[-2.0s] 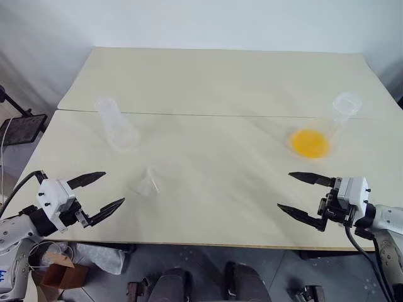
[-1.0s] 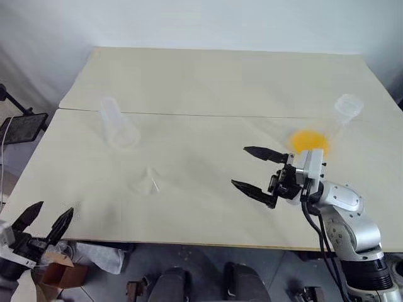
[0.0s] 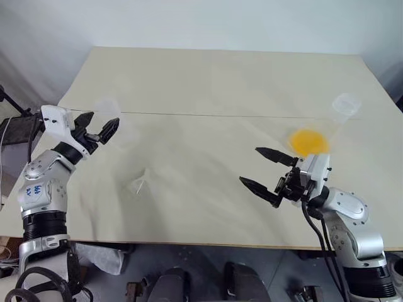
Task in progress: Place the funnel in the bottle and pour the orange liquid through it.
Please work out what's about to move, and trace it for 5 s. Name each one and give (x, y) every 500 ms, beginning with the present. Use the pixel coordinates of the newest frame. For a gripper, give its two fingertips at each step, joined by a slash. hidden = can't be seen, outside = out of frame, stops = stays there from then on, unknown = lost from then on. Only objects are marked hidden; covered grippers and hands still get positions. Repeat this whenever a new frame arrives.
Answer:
translucent conical flask: (118, 127) (122, 126) (168, 138) (228, 157) (225, 154) stops
clear funnel: (139, 183) (132, 181) (132, 179) hidden hidden (135, 180) (139, 186) (152, 189) stops
left gripper: (94, 112)/(119, 118) (103, 108)/(128, 113) (160, 121)/(175, 130) (231, 138)/(238, 155) (216, 127)/(223, 149) (153, 129)/(166, 153) (71, 166)/(93, 181) (85, 193)/(107, 210) (127, 182)/(148, 197) (145, 178)/(165, 191) (147, 179)/(157, 187)
right gripper: (255, 148)/(239, 177) (256, 147)/(238, 174) (275, 152)/(252, 178) (304, 159)/(274, 183) (302, 155)/(273, 180) (277, 154)/(255, 182) (240, 159)/(229, 195) (235, 163)/(228, 199) (238, 164)/(230, 199) (240, 162)/(230, 196) (244, 164)/(234, 198)

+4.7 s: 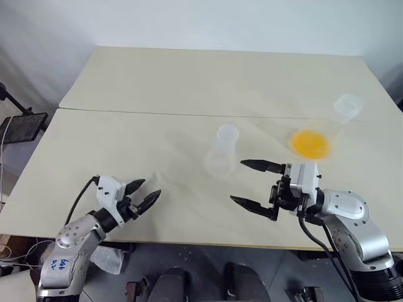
clear funnel: (151, 189) (155, 185) (171, 169) (197, 143) (217, 127) (225, 125) (226, 126) stops
left gripper: (145, 179)/(161, 189) (147, 179)/(154, 185) (165, 164)/(168, 169) (194, 141)/(197, 145) (216, 125)/(219, 129) (219, 123)/(222, 128) (205, 117)/(208, 132) (178, 126)/(182, 150) (160, 139)/(167, 166) (159, 145)/(169, 172) (160, 146)/(171, 172)
right gripper: (240, 162)/(230, 196) (247, 165)/(236, 199) (259, 167)/(244, 199) (275, 168)/(254, 196) (283, 166)/(259, 193) (283, 163)/(258, 189) (292, 163)/(264, 188) (328, 166)/(295, 185) (366, 158)/(327, 169) (379, 131)/(343, 135) (369, 121)/(335, 123)

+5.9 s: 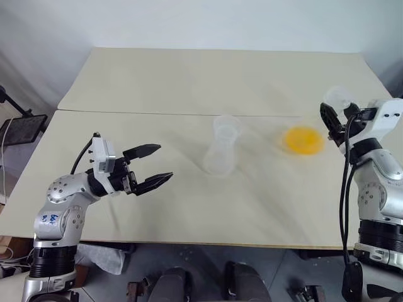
clear plastic juice bottle: (317, 123) (303, 113) (286, 109) (278, 99) (274, 93) (279, 87) (281, 82) (283, 79) (283, 77) stops
left gripper: (161, 146)/(173, 173) (166, 142)/(178, 170) (175, 137)/(187, 165) (178, 138)/(190, 165) (179, 141)/(191, 169) (179, 141)/(191, 168) (179, 140)/(192, 167) (178, 138)/(192, 166) (177, 138)/(191, 165) stops
right gripper: (351, 103)/(322, 103) (309, 102)/(296, 96) (254, 123)/(270, 96) (245, 125)/(253, 96) (241, 128)/(244, 100) (243, 124)/(244, 97) (245, 123)/(245, 96) (247, 121)/(245, 94) stops

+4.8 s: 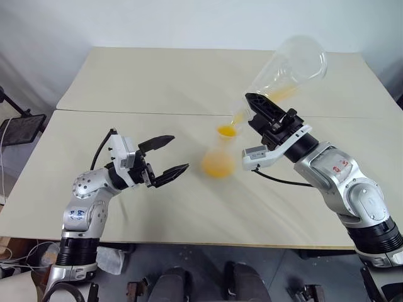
clear plastic juice bottle: (284, 75) (285, 74) (285, 73) (285, 74) (298, 87) (317, 122) (326, 129) (342, 149) (347, 156) (348, 159) (349, 159)
left gripper: (175, 137)/(189, 164) (175, 136)/(189, 164) (175, 136)/(189, 164) (175, 136)/(189, 164) (175, 136)/(190, 163) (176, 134)/(190, 162) (176, 134)/(190, 162) (170, 140)/(182, 167) (169, 142)/(181, 168) (169, 140)/(182, 166) (170, 138)/(182, 166)
right gripper: (247, 120)/(245, 94) (248, 120)/(245, 93) (248, 120)/(246, 93) (247, 116)/(250, 87) (271, 102)/(283, 75) (336, 106)/(314, 102) (360, 111)/(324, 112) (369, 128)/(336, 134) (376, 132)/(343, 136) (380, 136)/(341, 134) (386, 128)/(349, 128)

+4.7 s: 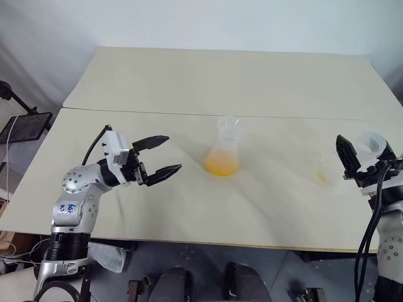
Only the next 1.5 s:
right gripper: (380, 138)/(338, 135) (390, 122)/(356, 124) (397, 122)/(369, 122) (388, 109)/(355, 122)

